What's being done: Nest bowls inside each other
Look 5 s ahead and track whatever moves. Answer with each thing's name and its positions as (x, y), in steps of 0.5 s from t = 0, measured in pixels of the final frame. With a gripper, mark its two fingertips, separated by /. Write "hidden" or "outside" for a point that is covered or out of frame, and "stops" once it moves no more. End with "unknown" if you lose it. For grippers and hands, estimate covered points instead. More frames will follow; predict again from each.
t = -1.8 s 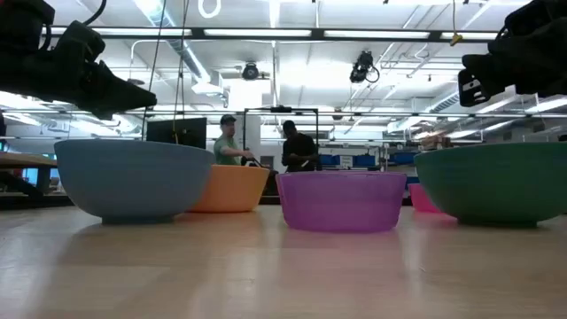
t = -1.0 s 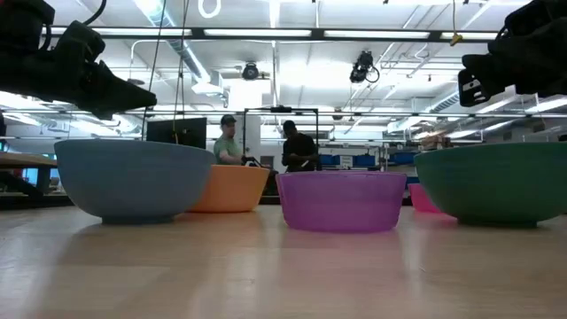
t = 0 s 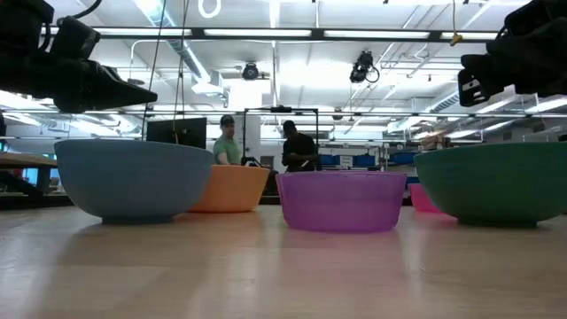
robot's left gripper: (155, 96)/(154, 97) (156, 83)/(155, 75) (155, 60)/(154, 49) (155, 60)/(154, 50) (163, 50)/(164, 46) (190, 83)/(190, 85) (190, 82)/(190, 84) (186, 81)/(188, 83) (154, 99)/(155, 103) (146, 116)/(146, 120) (143, 119)/(143, 124)
robot's right gripper: (484, 52)/(463, 63) outside outside outside (374, 5)/(375, 16) (274, 105)/(282, 107) (254, 129)/(263, 131) (260, 141)/(269, 147) (281, 155)/(289, 158) (284, 156)/(292, 157) (347, 143)/(352, 143)

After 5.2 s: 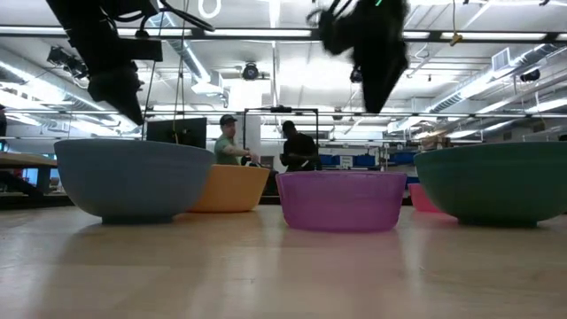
dark green bowl: (501, 183) (501, 183) (501, 183) (498, 182) (489, 179) (480, 176) (412, 134) (285, 96) (231, 141) (221, 160) (219, 173)
robot's left gripper: (142, 120)/(142, 124) (145, 117)/(145, 117) (103, 121)/(100, 118) (97, 121)/(98, 117) (98, 121)/(98, 117) (103, 122)/(103, 118) (144, 110)/(144, 106) (191, 51)/(193, 45) (181, 7)/outside (178, 13)/(179, 5) outside
robot's right gripper: (373, 109)/(377, 110) (458, 67)/(460, 82) (475, 110)/(476, 120) (471, 111)/(473, 121) (467, 124)/(471, 135) (465, 185)/(468, 189) (448, 114)/(448, 114) (248, 83)/(248, 83) (203, 125)/(204, 127) (197, 79)/(204, 91) (161, 81)/(172, 96)

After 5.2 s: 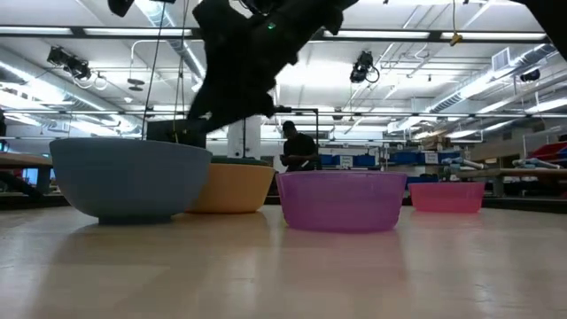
grey-blue bowl: (130, 181) (130, 181) (128, 179) (126, 177) (128, 144) (167, 83) (194, 95) (207, 126) (221, 157) (222, 163) (222, 165)
robot's left gripper: outside (170, 14)/(171, 5) (170, 14)/(171, 5) (170, 14)/(171, 6) (169, 15)/(170, 7) (168, 16)/(170, 8) (168, 16)/(170, 8) (171, 22)/(172, 14) (172, 23)/(174, 16) (172, 23)/(174, 16) (165, 33)/(167, 26)
robot's right gripper: (193, 118)/(205, 130) (213, 135)/(231, 146) (207, 132)/(227, 145) (191, 159)/(211, 171) (189, 187)/(196, 190) (209, 89)/(209, 89) (244, 134)/(244, 134) (245, 141)/(255, 146) (227, 115)/(238, 117) (228, 139)/(238, 140) (300, 124)/(307, 127)

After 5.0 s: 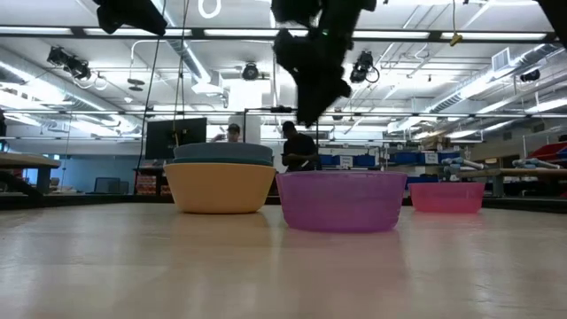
purple bowl: (341, 201) (341, 201) (341, 201) (341, 201) (341, 201) (341, 201) (341, 201) (341, 201) (341, 201) (347, 199) (288, 119)
robot's left gripper: (165, 33)/(167, 26) (166, 35)/(167, 28) (167, 34)/(168, 28) (168, 33)/(170, 27) (177, 23)/(179, 16) (179, 20)/(181, 13) (179, 20)/(181, 13) (175, 26)/(177, 19) stops
robot's right gripper: (300, 124)/(307, 127) (303, 167)/(311, 169) (309, 205)/(316, 202) (323, 178)/(323, 178) (239, 59)/(239, 59) (222, 90)/(224, 93) (222, 90)/(227, 97) (348, 147)/(350, 153) (357, 163)/(361, 168) (357, 202)/(362, 205) (307, 142)/(307, 142)

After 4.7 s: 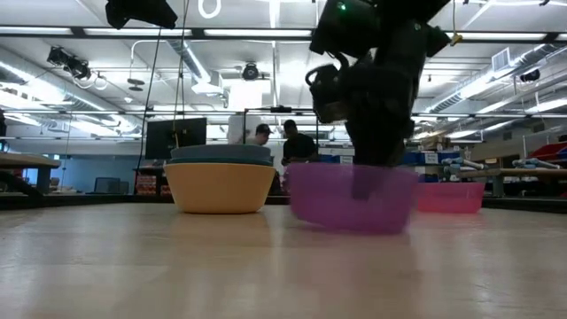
purple bowl: (352, 198) (245, 67) (237, 90) (221, 149) hidden hidden hidden hidden hidden hidden hidden
robot's left gripper: (175, 26)/(177, 20) (175, 26)/(177, 20) (175, 26)/(177, 20) (175, 26)/(177, 20) (175, 26)/(177, 20) (84, 55)/(78, 42) outside outside outside outside (185, 79)/(185, 79)
robot's right gripper: (356, 199)/(357, 200) (255, 92)/(255, 92) (248, 99)/(248, 99) (237, 152)/(238, 153) (249, 119)/(257, 125) (324, 87)/(330, 90) (388, 54)/(392, 59) (405, 46)/(410, 51) (405, 46)/(411, 51) (403, 46)/(409, 51) (392, 47)/(399, 50)

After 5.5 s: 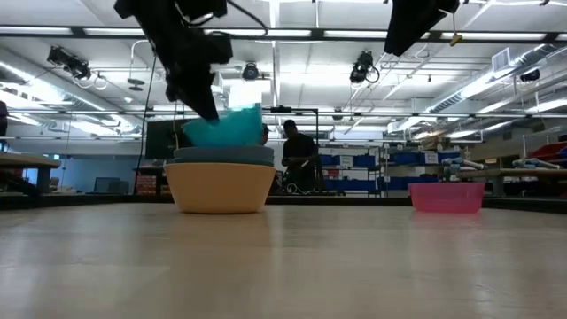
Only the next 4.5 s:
pink bowl: (447, 198) (447, 198) (447, 198) (449, 198) (428, 183) (320, 134) (235, 120) (223, 152) stops
robot's left gripper: (218, 122)/(218, 122) (213, 136)/(217, 134) (235, 65)/(238, 59) outside outside outside (179, 2)/outside (178, 2)/outside (156, 13)/(157, 6) outside
robot's right gripper: (388, 52)/(395, 54) (387, 55)/(394, 56) (412, 141)/(420, 136) (408, 180)/(418, 178) (425, 211)/(431, 210) (244, 65)/(244, 65) (212, 124)/(212, 124) (210, 133)/(218, 135) (265, 45)/(268, 47) outside

